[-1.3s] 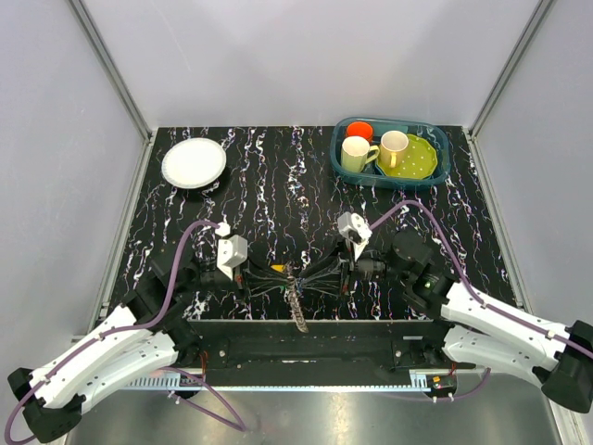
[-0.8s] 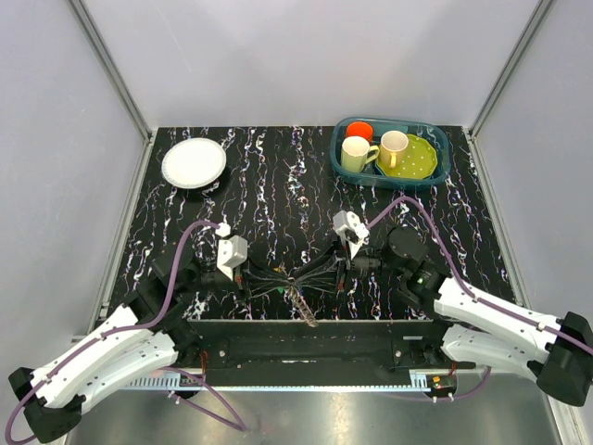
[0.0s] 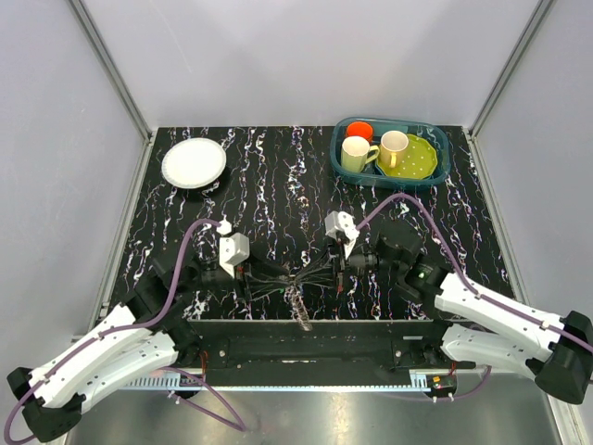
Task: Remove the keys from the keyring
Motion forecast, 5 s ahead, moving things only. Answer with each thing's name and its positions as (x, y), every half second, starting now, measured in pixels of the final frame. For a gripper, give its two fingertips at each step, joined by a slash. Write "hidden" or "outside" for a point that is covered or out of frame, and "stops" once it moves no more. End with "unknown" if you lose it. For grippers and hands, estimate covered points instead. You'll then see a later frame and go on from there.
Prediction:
large metal keyring with wire loops: (297, 301) (293, 293) (292, 301) (293, 306) (299, 307) (289, 293) (294, 284) (292, 278) (290, 273) stops
blue-tagged key: hidden hidden (306, 299) hidden (308, 297) (303, 285) (302, 272) (299, 267) (297, 261) (297, 253) (297, 252)
yellow-tagged key: hidden (286, 260) hidden hidden hidden (301, 259) (301, 250) (295, 243) (289, 238) (283, 237) (275, 239)
green-tagged key: (282, 290) (286, 274) hidden hidden hidden hidden hidden hidden hidden hidden (277, 263)
left gripper: (290, 277)/(290, 282) (289, 272)/(287, 282) (293, 278)/(291, 288) (297, 283)/(294, 292) (299, 284)/(297, 290) (296, 273)/(294, 281) (295, 261)/(294, 266) (292, 255)/(291, 260) (290, 251)/(289, 255) (291, 249)/(290, 253) (290, 246)/(289, 250)
right gripper: (294, 277)/(295, 282) (298, 268)/(299, 274) (300, 275)/(301, 281) (300, 281)/(302, 286) (301, 281)/(303, 286) (303, 273)/(305, 279) (304, 260)/(307, 268) (300, 257)/(301, 269) (297, 255)/(296, 267) (296, 254)/(295, 260) (296, 255)/(296, 259)

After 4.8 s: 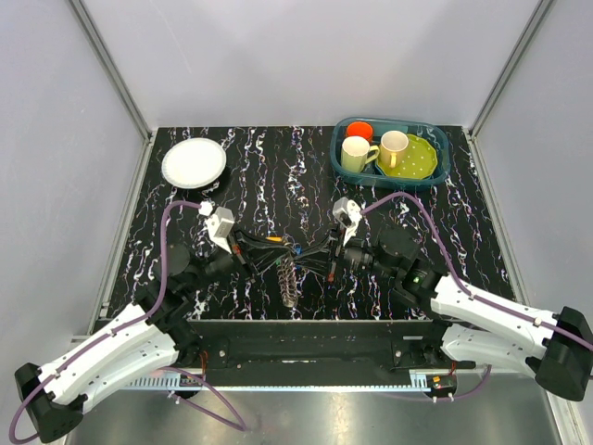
large metal keyring with wire loops: (288, 273) (285, 275) (293, 266) (287, 269) (287, 270) (291, 259) (301, 237) (290, 244) (259, 255) (261, 251) (262, 250)
blue-tagged key: (297, 251) (297, 254) (303, 266) hidden hidden hidden (421, 253) stops
green-tagged key: (279, 261) (274, 265) hidden hidden hidden hidden (288, 223) hidden (242, 251) (261, 243) (263, 241)
left gripper: (291, 247)/(290, 250) (289, 245)/(288, 248) (284, 245)/(283, 248) (282, 246)/(281, 250) (282, 247)/(281, 251) (288, 239)/(286, 243) (292, 215)/(290, 218) (278, 225)/(275, 229) (263, 236)/(256, 242) (287, 208)/(277, 220) (286, 219)/(270, 238)
right gripper: (296, 255)/(296, 260) (296, 254)/(297, 259) (302, 259)/(302, 264) (338, 246)/(340, 250) (385, 237)/(390, 242) (399, 235)/(405, 240) (404, 223)/(412, 238) (389, 225)/(403, 236) (379, 224)/(394, 235) (366, 224)/(386, 238) (362, 228)/(383, 245)

